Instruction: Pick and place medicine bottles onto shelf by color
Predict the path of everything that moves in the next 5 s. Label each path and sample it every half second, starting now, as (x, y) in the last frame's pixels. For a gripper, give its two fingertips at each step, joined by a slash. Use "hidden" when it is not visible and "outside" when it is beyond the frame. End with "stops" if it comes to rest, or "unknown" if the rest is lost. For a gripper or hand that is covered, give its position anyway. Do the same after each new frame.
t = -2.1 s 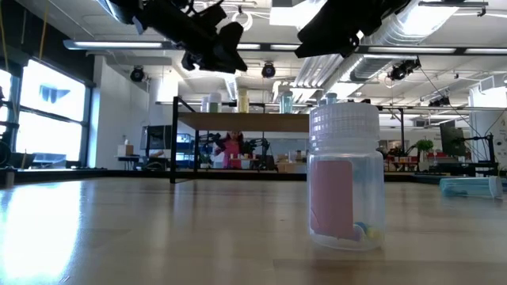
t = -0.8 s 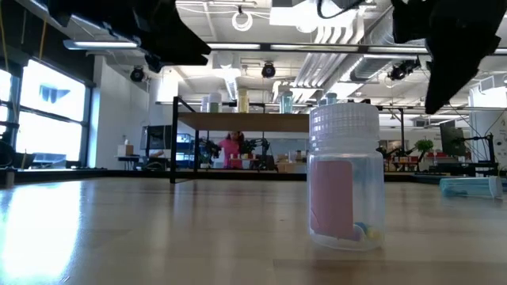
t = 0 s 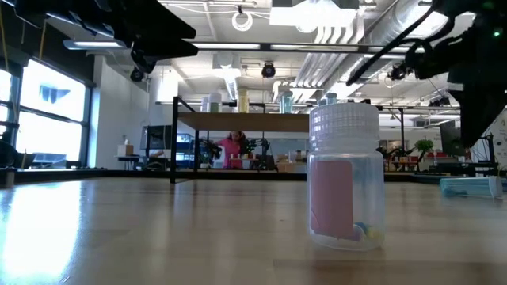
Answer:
blue medicine bottle: (471, 187) (470, 187) (469, 187) (447, 161) (410, 117) (359, 63) (322, 18) (320, 14) stops
robot's left gripper: (199, 51)/(197, 37) (199, 51)/(197, 36) (199, 51)/(198, 37) (199, 51)/(198, 37) (200, 54)/(199, 37) (204, 63)/(205, 41) (219, 57)/(218, 26) (263, 26)/outside (301, 26)/outside (325, 23)/outside (327, 26)/outside
robot's right gripper: (464, 147)/(468, 144) (472, 172)/(477, 168) (478, 197)/(484, 193) (476, 196)/(478, 194) (422, 126)/(420, 130) (369, 70)/(366, 74) (329, 32)/(324, 33) (325, 28)/(320, 22) stops

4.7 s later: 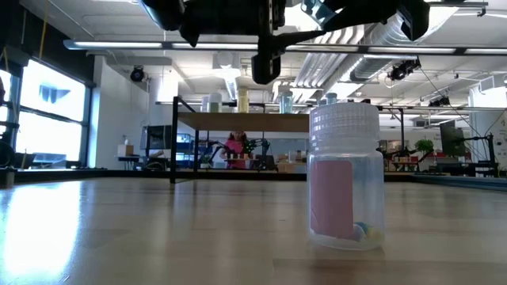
blue medicine bottle: (321, 12) (320, 9) (318, 9) (318, 8) (319, 15) (320, 23) (320, 18) (320, 4) hidden hidden hidden
robot's left gripper: (326, 32)/outside (327, 23)/outside (327, 21)/outside (327, 20)/outside (327, 21)/(328, 5) (323, 28)/(325, 14) (316, 41)/(317, 29) (323, 13)/(322, 2) outside outside outside
robot's right gripper: (323, 28)/(317, 19) (324, 27)/(317, 18) (324, 28)/(318, 20) (324, 27)/(317, 18) (323, 25)/(313, 11) (318, 19)/(310, 6) outside outside outside outside outside

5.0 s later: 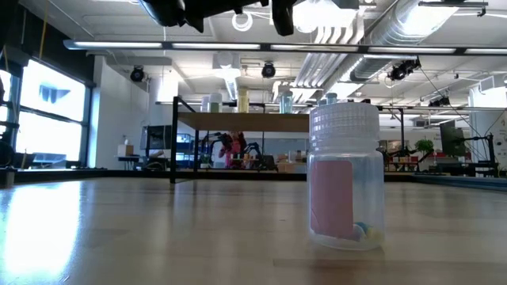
blue medicine bottle: hidden hidden hidden hidden (330, 3) (341, 32) (349, 77) (342, 95) (342, 98) stops
robot's left gripper: outside outside outside outside (323, 15)/outside (289, 33)/(289, 11) (265, 35)/(258, 8) (252, 53)/(244, 27) (252, 49)/(244, 22) stops
robot's right gripper: outside outside outside outside outside (344, 24)/(349, 27) (349, 69)/(353, 69) (341, 90)/(344, 89) (341, 93)/(344, 92) (339, 95)/(342, 95) (338, 95)/(341, 95)

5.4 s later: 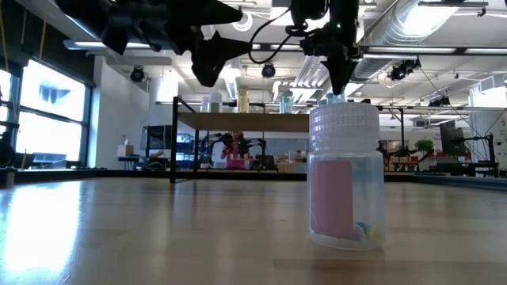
robot's left gripper: (252, 48)/(243, 20) (251, 42)/(240, 13) (251, 42)/(240, 13) (248, 50)/(238, 22) (245, 58)/(235, 31) (237, 63)/(225, 34) (215, 102)/(206, 83) (183, 134)/(175, 120) (192, 98)/(179, 77) stops
robot's right gripper: (337, 96)/(340, 95) (335, 97)/(340, 96) (335, 96)/(340, 94) (332, 72)/(339, 73) (347, 60)/(349, 64) (381, 84)/(377, 87) (382, 102)/(374, 106) (379, 120)/(367, 126) (352, 136)/(346, 136) (318, 123)/(321, 124) (313, 128)/(318, 131)

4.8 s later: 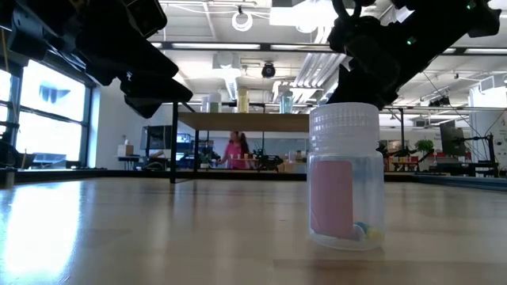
green-labelled clear medicine bottle: hidden hidden hidden hidden (304, 145) (283, 104) (279, 78) (275, 52) (273, 37) (273, 30) (273, 23)
robot's left gripper: (192, 98)/(179, 78) (192, 98)/(179, 77) (192, 98)/(179, 77) (193, 100)/(181, 80) (194, 99)/(182, 80) (195, 99)/(181, 79) (207, 101)/(202, 77) (223, 83)/(223, 54) (239, 53)/(238, 17) (256, 33)/outside (263, 48)/(263, 16)
robot's right gripper: (313, 127)/(318, 129) (310, 149)/(315, 149) (313, 157)/(319, 158) (314, 159)/(317, 160) (294, 133)/(297, 134) (275, 90)/(277, 92) (254, 45)/(254, 46) (271, 49)/(265, 40) (281, 39)/(274, 27) (283, 34)/(275, 23) (277, 26)/(270, 14)

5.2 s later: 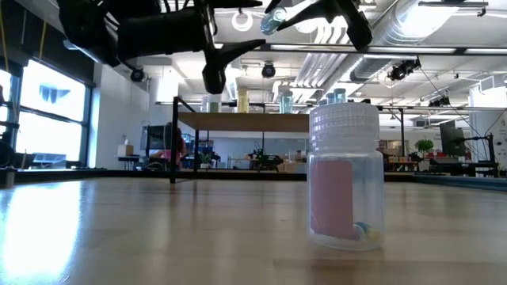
green-labelled clear medicine bottle: (273, 21) (270, 17) (267, 14) (265, 15) (265, 18) (265, 24) (265, 43) (261, 50) (258, 44) stops
robot's left gripper: (266, 41)/(264, 8) (274, 33)/outside (274, 33)/outside (274, 24)/(272, 6) (274, 24)/(272, 7) (273, 29)/(272, 14) (273, 44)/(273, 31) (271, 48)/(270, 38) (270, 45)/(268, 37) stops
robot's right gripper: (277, 26)/(269, 14) (273, 21)/(266, 9) (269, 17)/(262, 4) (266, 17)/(259, 4) (265, 18)/(258, 3) (266, 17)/outside (263, 6)/outside outside outside outside/(254, 15) (259, 1)/(257, 20)

